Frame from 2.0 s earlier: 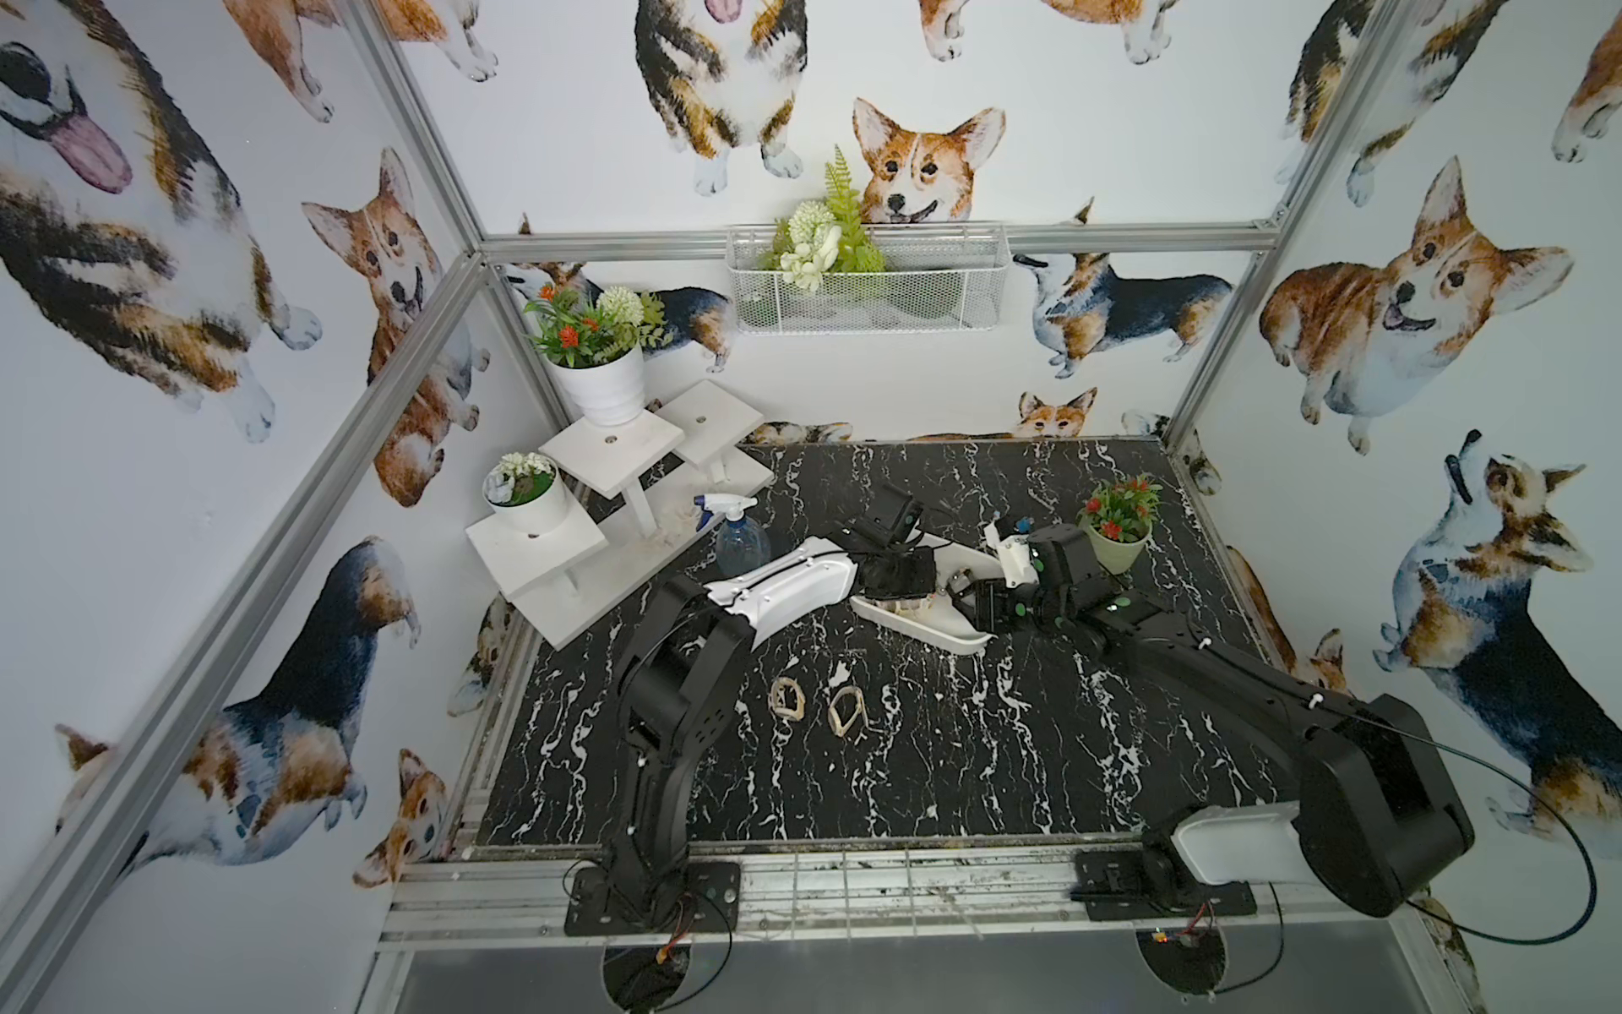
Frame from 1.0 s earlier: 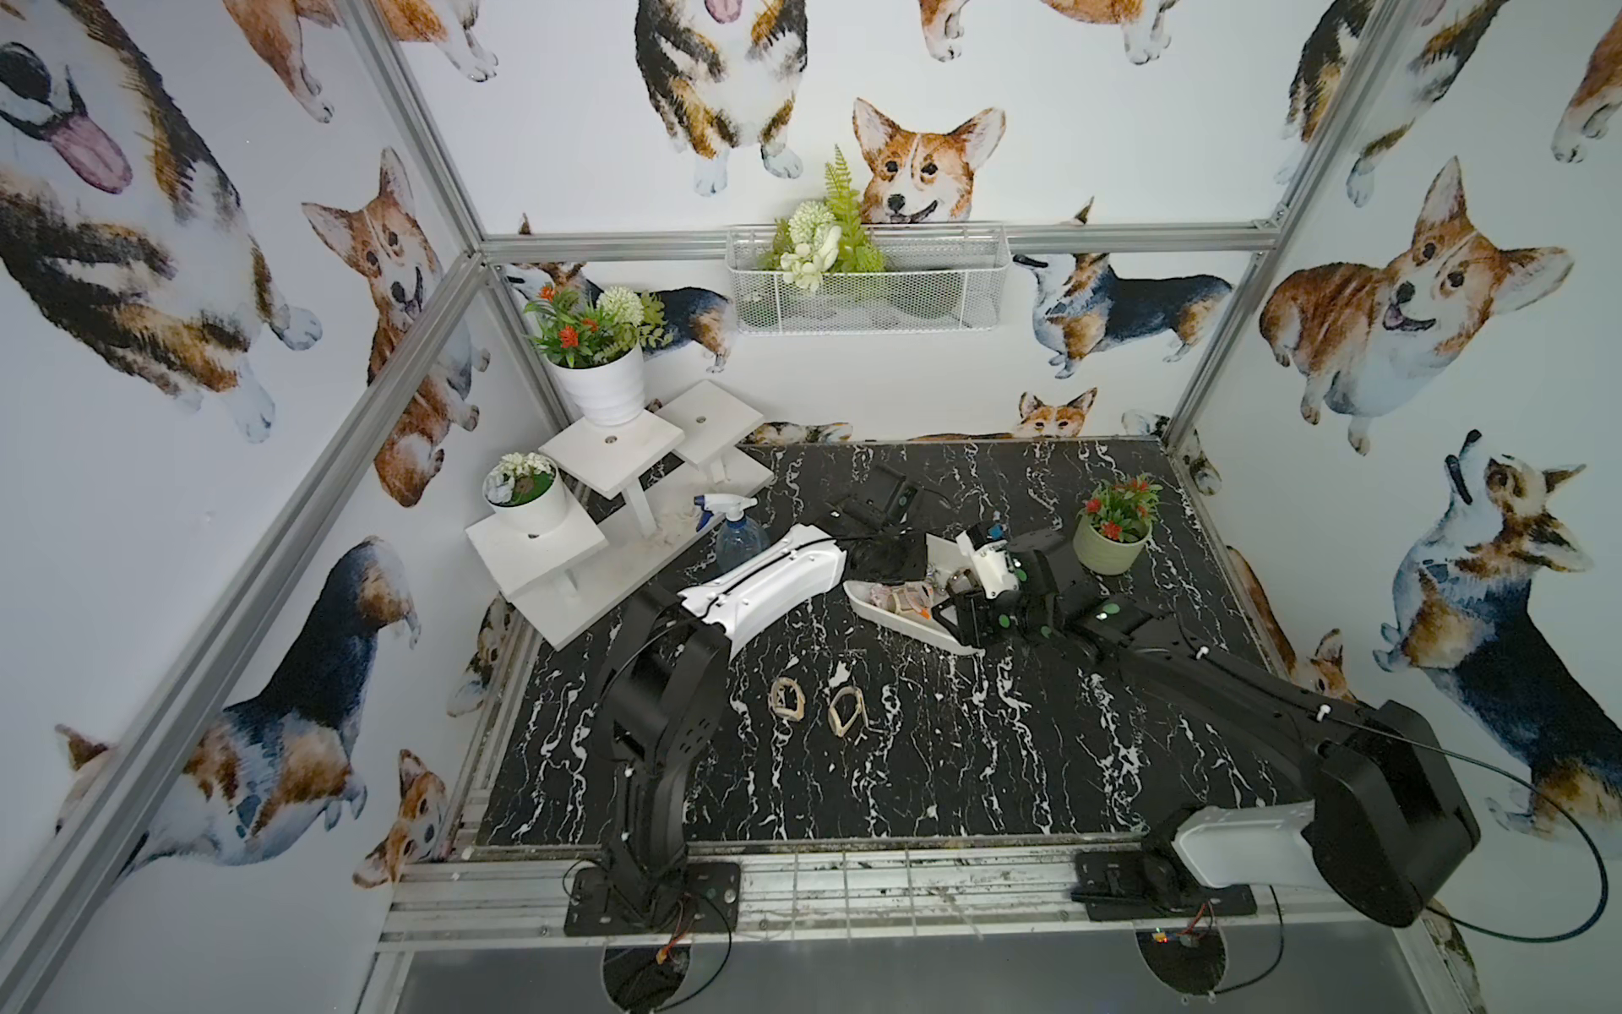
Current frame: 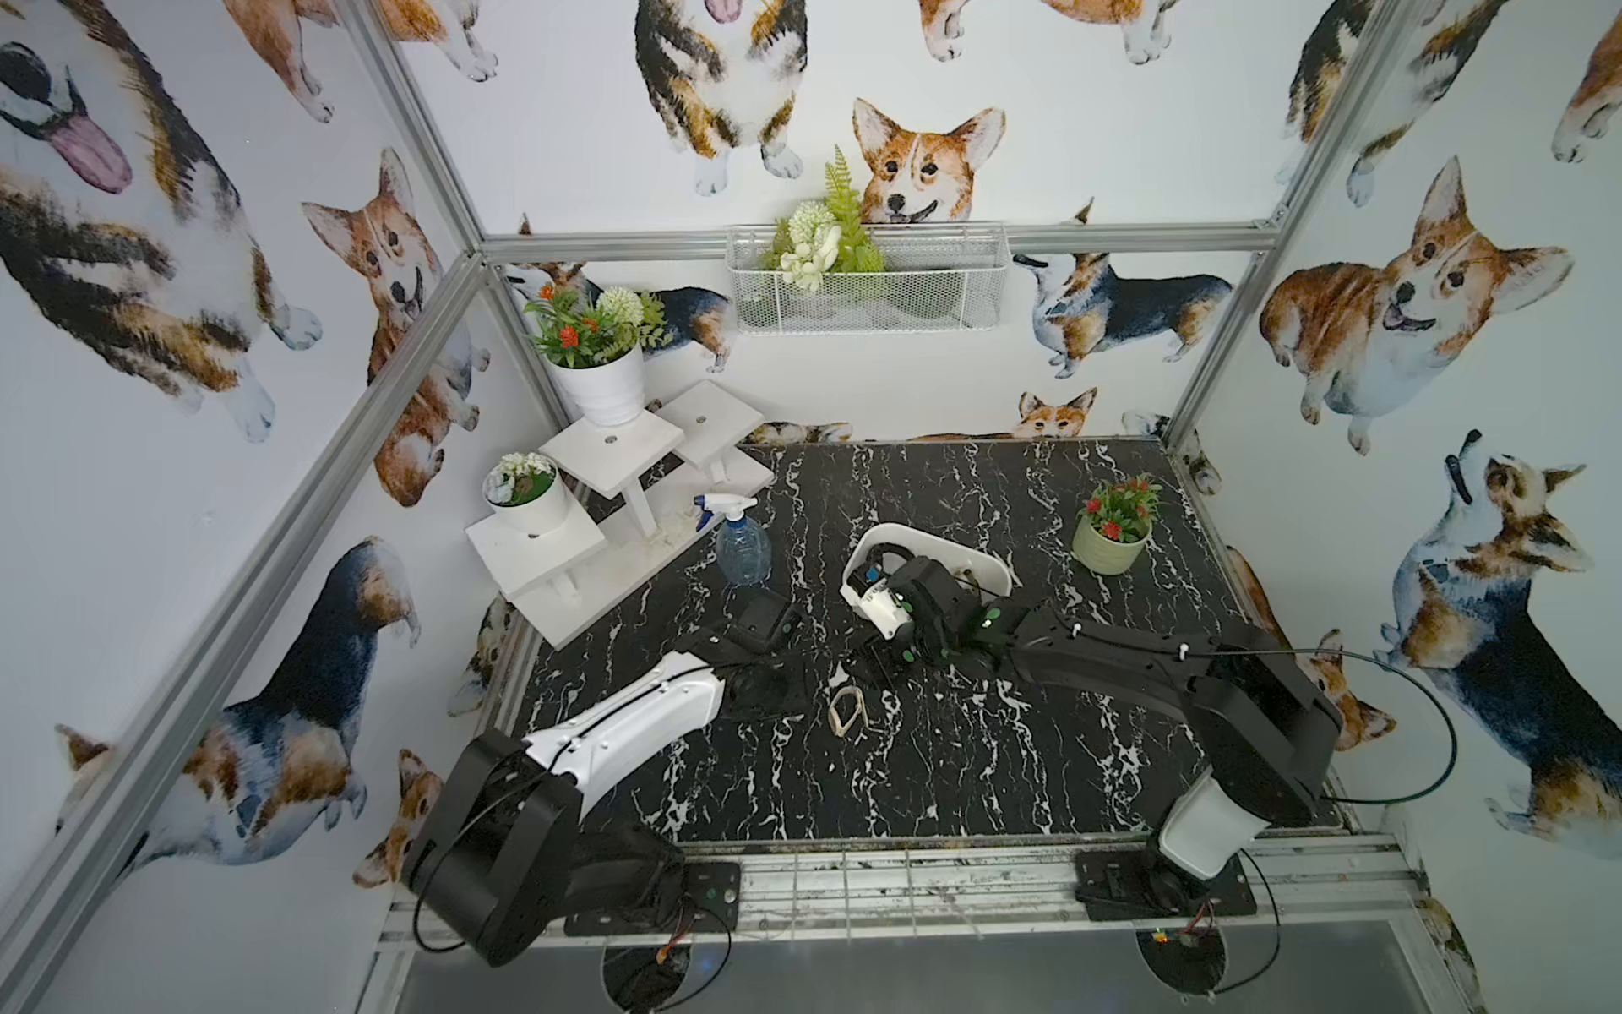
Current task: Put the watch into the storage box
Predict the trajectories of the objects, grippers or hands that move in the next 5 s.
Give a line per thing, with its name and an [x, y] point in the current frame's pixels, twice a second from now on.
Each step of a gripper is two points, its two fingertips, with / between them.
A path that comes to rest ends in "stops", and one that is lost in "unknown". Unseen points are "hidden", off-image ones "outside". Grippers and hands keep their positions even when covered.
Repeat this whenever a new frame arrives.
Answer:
small beige watch: hidden hidden hidden [822, 682] [816, 686] [807, 696] [815, 677] [824, 634] [877, 560] [900, 548] [893, 551]
left gripper: [798, 712]/[778, 702] [812, 702]/[797, 694] [817, 690]/[806, 683] [821, 681]/[809, 677] [820, 682]/[807, 680] [815, 688]/[803, 686] [820, 667]/[809, 664] [826, 624]/[816, 621] [882, 553]/[872, 550] [902, 537]/[892, 537] [889, 545]/[876, 543]
right gripper: [849, 669]/[864, 654] [847, 669]/[863, 654] [847, 669]/[862, 654] [847, 670]/[862, 655] [847, 673]/[863, 658] [849, 674]/[864, 659] [859, 667]/[873, 652] [877, 654]/[890, 639] [933, 608]/[943, 591] [935, 619]/[945, 601] [921, 632]/[932, 615]

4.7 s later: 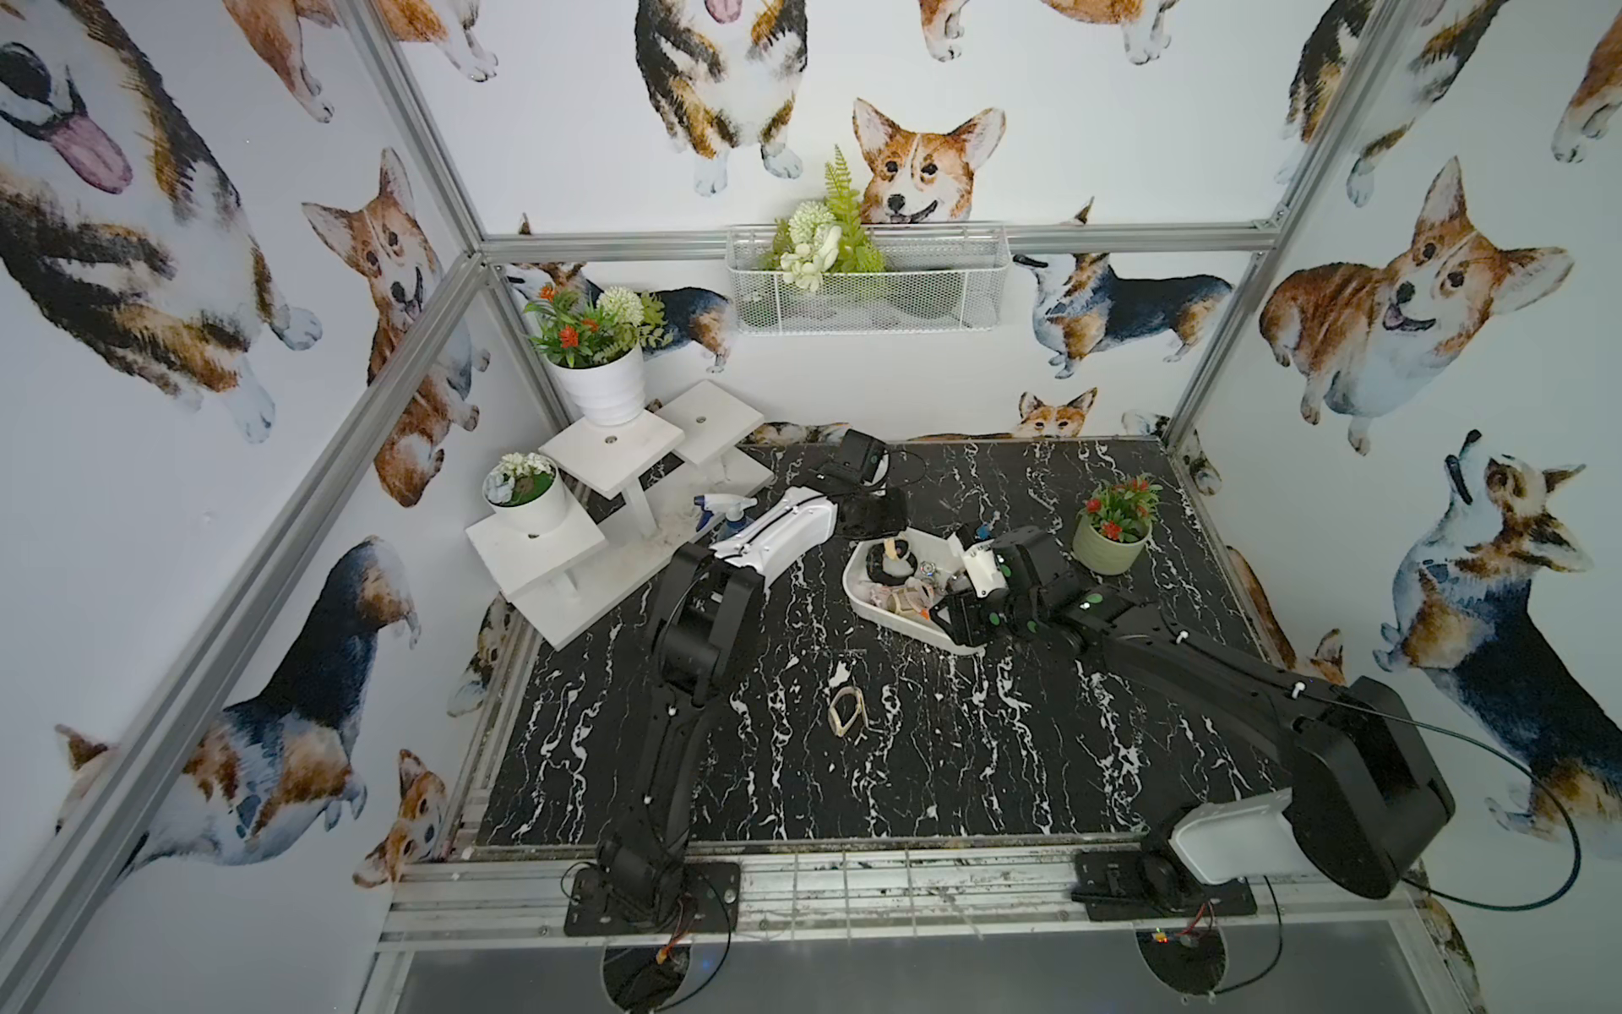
larger beige watch: [847, 710] [847, 710] [847, 710] [847, 710] [853, 719] [867, 674] [926, 623] [942, 606] stops
left gripper: [900, 540]/[887, 540] [879, 549]/[867, 546] [859, 559]/[847, 552] [826, 626]/[813, 616] [817, 638]/[804, 628] [812, 628]/[799, 618] [870, 633]/[868, 616] [892, 638]/[895, 617] [888, 639]/[892, 619] [816, 594]/[806, 580] [724, 592]/[696, 585]
right gripper: [935, 621]/[945, 603] [909, 642]/[920, 626] [883, 664]/[895, 649] [851, 700]/[866, 691] [851, 709]/[859, 704] [869, 661]/[877, 656] [934, 617]/[940, 609] [952, 602]/[959, 589] [946, 599]/[956, 583] [986, 587]/[995, 566] [1051, 594]/[1069, 579]

